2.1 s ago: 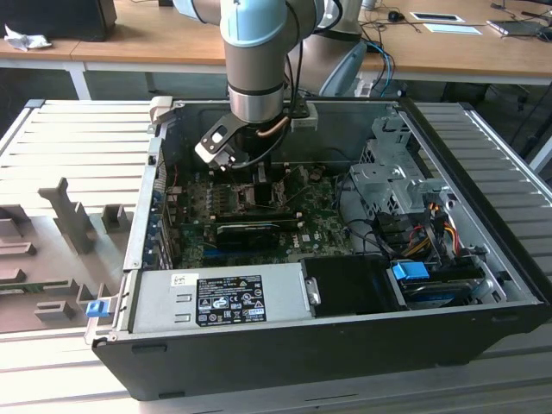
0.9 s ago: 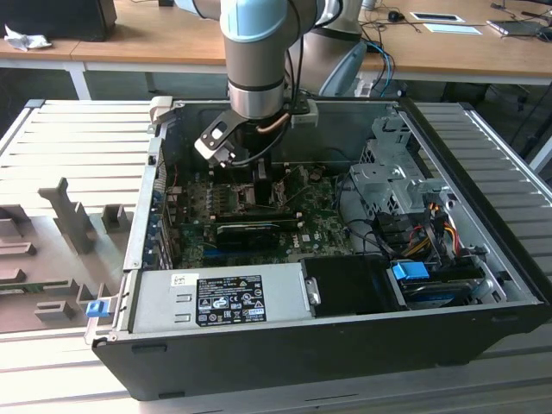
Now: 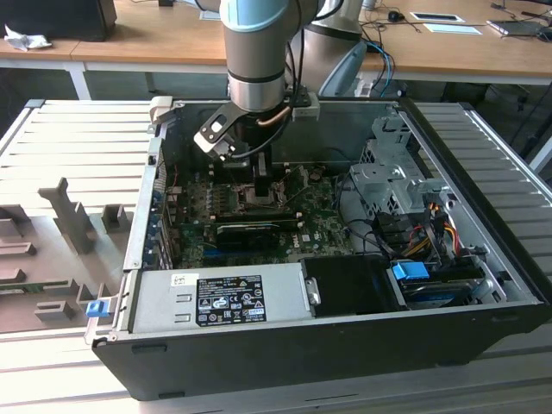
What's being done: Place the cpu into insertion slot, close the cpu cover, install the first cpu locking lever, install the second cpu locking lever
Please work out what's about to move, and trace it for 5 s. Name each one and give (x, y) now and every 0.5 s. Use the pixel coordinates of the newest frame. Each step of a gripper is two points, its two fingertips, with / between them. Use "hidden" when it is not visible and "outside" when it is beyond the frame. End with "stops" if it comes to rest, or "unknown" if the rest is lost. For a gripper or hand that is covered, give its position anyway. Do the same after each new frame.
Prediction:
gripper: (264, 205)/(262, 191) (263, 199)/(263, 195) (263, 196)/(263, 196) (263, 195)/(263, 195) (263, 195)/(263, 194) (263, 194)/(263, 193) (265, 193)/(265, 193) (269, 193)/(269, 193) (269, 190)/(269, 190) stops

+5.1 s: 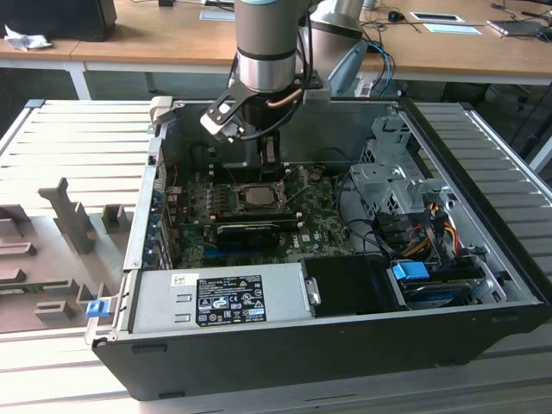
gripper: (269, 187)/(269, 187) (269, 186)/(269, 186) (269, 185)/(269, 185) (269, 185)/(269, 185) (269, 185)/(269, 185) (270, 185)/(270, 185) (271, 183)/(271, 183) (272, 181)/(272, 180) (276, 180)/(276, 180) (278, 179)/(278, 179) (283, 178)/(283, 178)

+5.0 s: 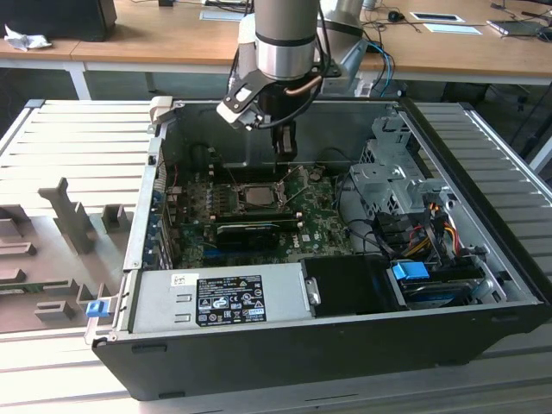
gripper: (283, 178)/(283, 178) (284, 177)/(284, 177) (289, 177)/(289, 176) (294, 176)/(294, 176) (294, 176)/(294, 176) (304, 176)/(304, 175) (311, 176)/(311, 176) (319, 177)/(319, 177) (321, 182)/(321, 182) stops

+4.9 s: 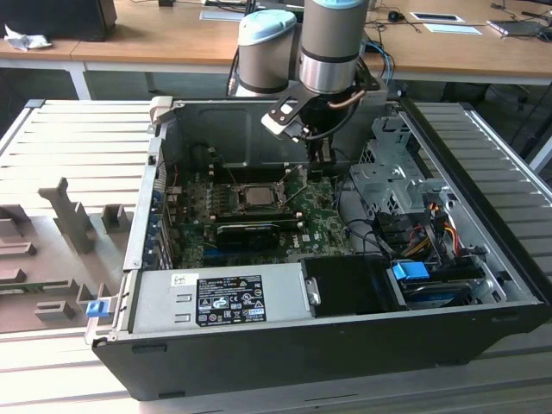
metal CPU socket cover: (293, 183) (289, 183) (285, 182) (280, 182) (274, 186) (265, 192) (260, 196) stops
gripper: (317, 184)/(317, 184) (313, 184)/(313, 184) (306, 185)/(306, 185) (297, 185)/(297, 185) (286, 186)/(286, 186) (278, 187)/(278, 187) (275, 189)/(275, 189) (269, 189)/(269, 189) (264, 190)/(264, 190) stops

